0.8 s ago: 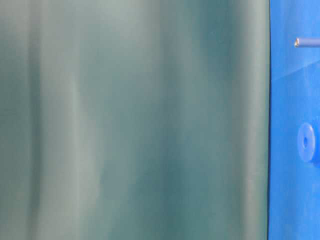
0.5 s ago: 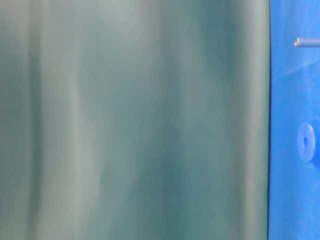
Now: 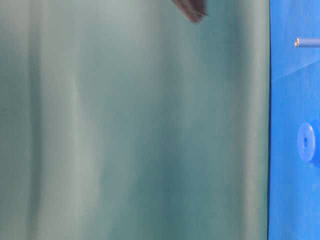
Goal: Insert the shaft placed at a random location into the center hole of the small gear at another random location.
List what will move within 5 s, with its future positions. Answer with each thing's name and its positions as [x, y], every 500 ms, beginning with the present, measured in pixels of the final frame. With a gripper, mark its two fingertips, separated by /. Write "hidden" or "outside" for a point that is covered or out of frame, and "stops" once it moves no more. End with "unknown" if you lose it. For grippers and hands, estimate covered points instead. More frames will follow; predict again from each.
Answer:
light blue shaft with metal tip: [315, 43] [315, 43] [315, 43] [315, 43] [296, 43] [263, 50] [260, 84] [265, 142] [283, 142] [299, 143] [311, 143]
black robot gripper: [203, 16]/[196, 20] [271, 40]/[255, 38] [289, 44]/[278, 43] [302, 47]/[297, 46] [282, 48]/[277, 47] [249, 54]/[245, 53] [246, 89]/[244, 87] [251, 147]/[249, 143] [270, 148]/[267, 144] [286, 149]/[283, 145] [299, 149]/[295, 144]

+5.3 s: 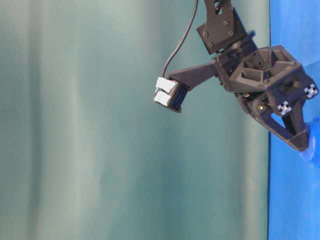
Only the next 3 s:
black robot gripper: [304, 149]/[301, 144] [308, 153]/[299, 141] [298, 156]/[284, 137] [235, 152]/[224, 132] [216, 132]/[208, 116] [205, 72]/[197, 69] [197, 28]/[190, 36]

